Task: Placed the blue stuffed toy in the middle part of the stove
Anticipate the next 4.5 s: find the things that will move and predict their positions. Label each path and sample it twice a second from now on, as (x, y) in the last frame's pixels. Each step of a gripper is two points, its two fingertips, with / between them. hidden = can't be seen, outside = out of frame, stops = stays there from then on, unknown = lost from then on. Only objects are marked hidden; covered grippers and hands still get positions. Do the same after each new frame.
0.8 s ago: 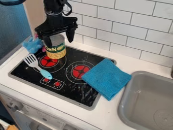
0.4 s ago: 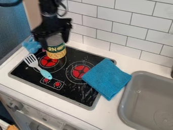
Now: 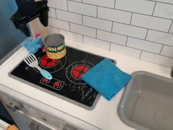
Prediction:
blue stuffed toy: (34, 45) (34, 45) (34, 45) (35, 44) (35, 44) (28, 37) (29, 28) (50, 39) (60, 56) (66, 70)
black robot gripper: (28, 36)/(46, 27) (27, 41)/(41, 32) (30, 47)/(42, 38) (35, 48)/(45, 39) (40, 46)/(44, 42) (33, 38)/(37, 35) (34, 29)/(39, 26) (55, 40)/(60, 36) (66, 56)/(71, 52) (71, 70)/(76, 66)

